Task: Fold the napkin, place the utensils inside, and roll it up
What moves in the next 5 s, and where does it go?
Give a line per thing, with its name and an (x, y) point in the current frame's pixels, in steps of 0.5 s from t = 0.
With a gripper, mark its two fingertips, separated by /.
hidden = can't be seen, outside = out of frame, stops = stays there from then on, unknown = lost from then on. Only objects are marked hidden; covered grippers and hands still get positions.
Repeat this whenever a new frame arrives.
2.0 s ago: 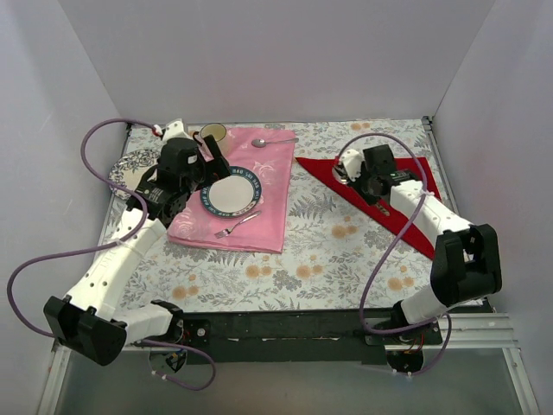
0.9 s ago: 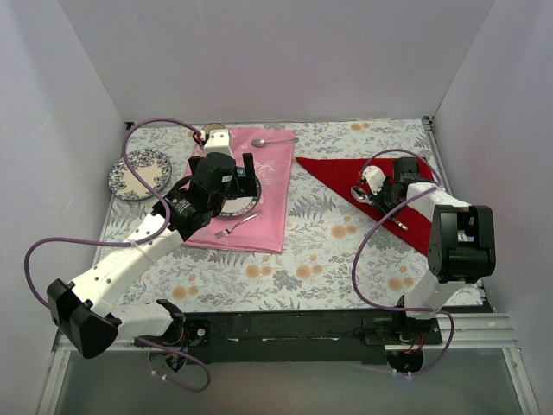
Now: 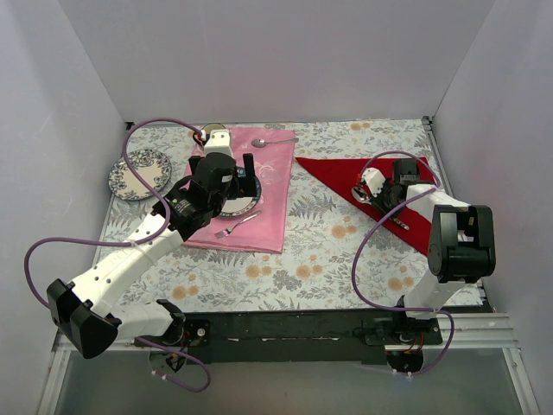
red cloth napkin: (389, 197) (389, 197) (389, 197) (389, 197) (389, 197) (389, 197) (392, 198) (398, 200) (402, 202) stops
robot's left gripper: (216, 178)/(252, 177) (217, 179)/(252, 178) (248, 179)/(277, 178) (296, 175)/(308, 170) (295, 168)/(304, 161) (300, 161)/(304, 159) (331, 163)/(333, 163) (367, 182)/(369, 182) (396, 199)/(397, 199) (400, 211)/(402, 211) (399, 218)/(403, 219)
robot's right gripper: (385, 213)/(386, 212) (385, 214)/(388, 211) (374, 203)/(387, 195) (370, 199)/(389, 197) (369, 199)/(388, 197) (369, 201)/(388, 199) (374, 206)/(395, 210) (403, 184)/(428, 191) (403, 188)/(430, 195) stops

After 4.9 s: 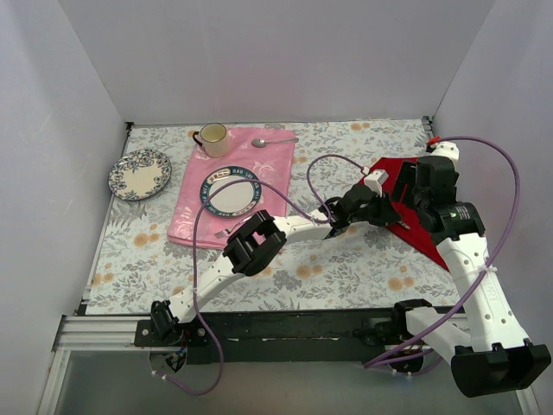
red cloth napkin: (404, 203) (404, 203) (404, 203) (404, 203) (404, 203) (404, 203) (393, 203) (380, 201) (368, 200) stops
silver spoon with ornate handle: (382, 208) (382, 208) (382, 208) (382, 208) (382, 208) (382, 208) (368, 206) (354, 203) (344, 200) stops
robot's left gripper: (399, 218)/(402, 218) (396, 216)/(410, 219) (344, 196)/(359, 195) (336, 197)/(346, 194) (341, 197)/(348, 195) (347, 197)/(351, 196) (343, 197)/(344, 197) (311, 193)/(313, 193) (299, 192)/(315, 187) (285, 193)/(306, 190) (288, 206)/(310, 205)
robot's right gripper: (401, 189)/(428, 196) (400, 189)/(427, 196) (396, 185)/(425, 190) (393, 186)/(422, 191) (392, 185)/(420, 189) (391, 185)/(419, 189) (389, 187)/(418, 191) (375, 204)/(403, 207) (391, 236)/(416, 247) (421, 263)/(433, 280) (419, 257)/(429, 275)

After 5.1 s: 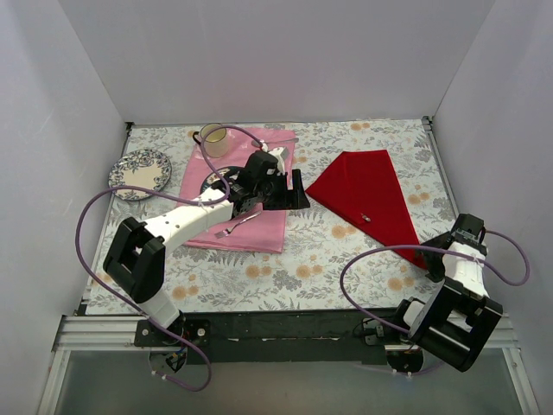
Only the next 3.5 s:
red cloth napkin: (367, 200) (367, 200) (365, 196) (360, 191) (356, 188) (354, 186) stops
robot's right gripper: (418, 257)/(428, 274) (424, 262)/(427, 267) (421, 244)/(421, 244) (379, 212)/(379, 212) (360, 194)/(360, 194) (347, 187)/(347, 187) (337, 185)/(337, 185) (335, 184)/(335, 184)

